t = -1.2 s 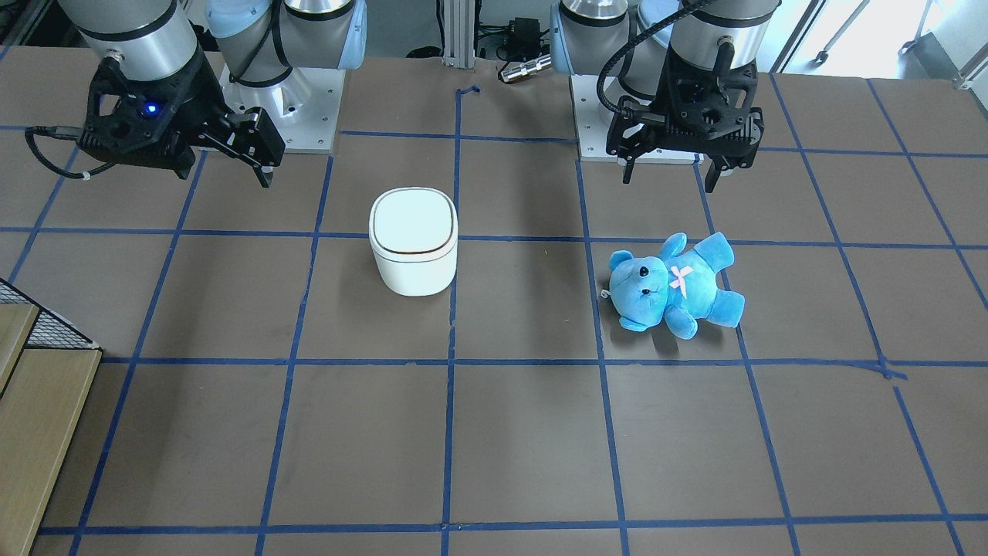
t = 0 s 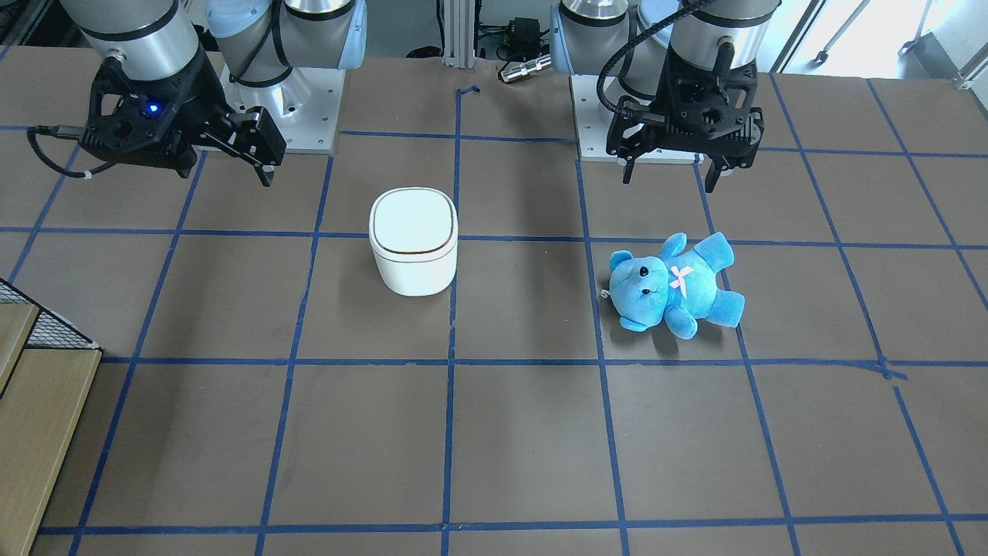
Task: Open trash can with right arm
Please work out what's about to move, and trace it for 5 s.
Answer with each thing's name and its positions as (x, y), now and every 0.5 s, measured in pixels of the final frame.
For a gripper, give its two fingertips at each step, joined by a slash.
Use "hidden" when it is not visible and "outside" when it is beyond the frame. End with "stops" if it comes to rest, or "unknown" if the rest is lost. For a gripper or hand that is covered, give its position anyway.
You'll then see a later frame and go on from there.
robot's right gripper: (264, 175)/(188, 163) (266, 174)/(190, 163) (270, 176)/(195, 165) (274, 176)/(202, 166) (277, 176)/(209, 166) (285, 176)/(224, 167) (310, 175)/(302, 174) (338, 186)/(337, 186) (361, 195)/(361, 195) (369, 200)/(369, 200) (373, 200)/(373, 200)

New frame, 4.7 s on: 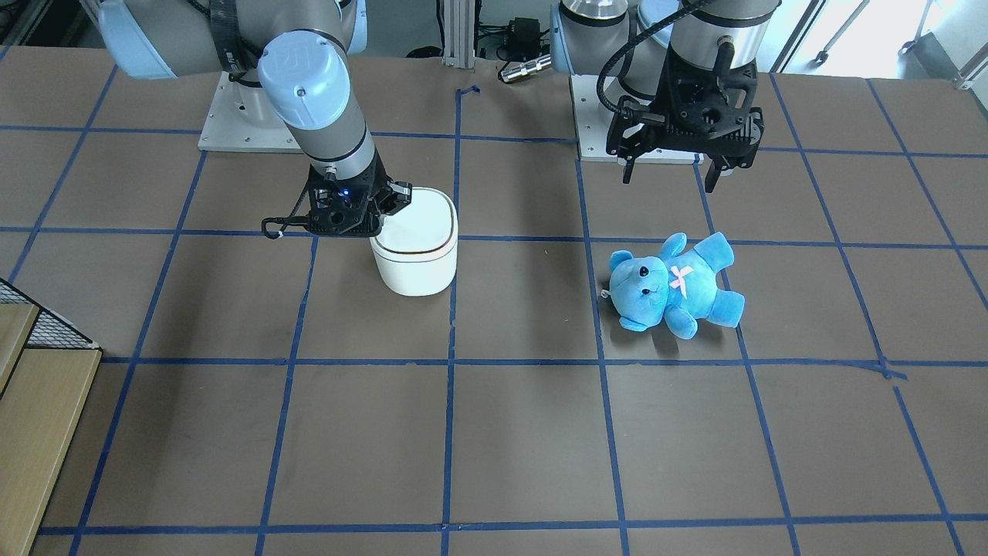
robot's right gripper: (370, 200)/(370, 200) (374, 200)/(373, 200) (373, 203)/(373, 203) (368, 216)/(358, 215) (364, 222)/(303, 215) (309, 211)/(235, 205) (261, 185)/(181, 180) (254, 181)/(174, 176) (253, 179)/(173, 174) (251, 169)/(171, 163) (251, 167)/(170, 161)

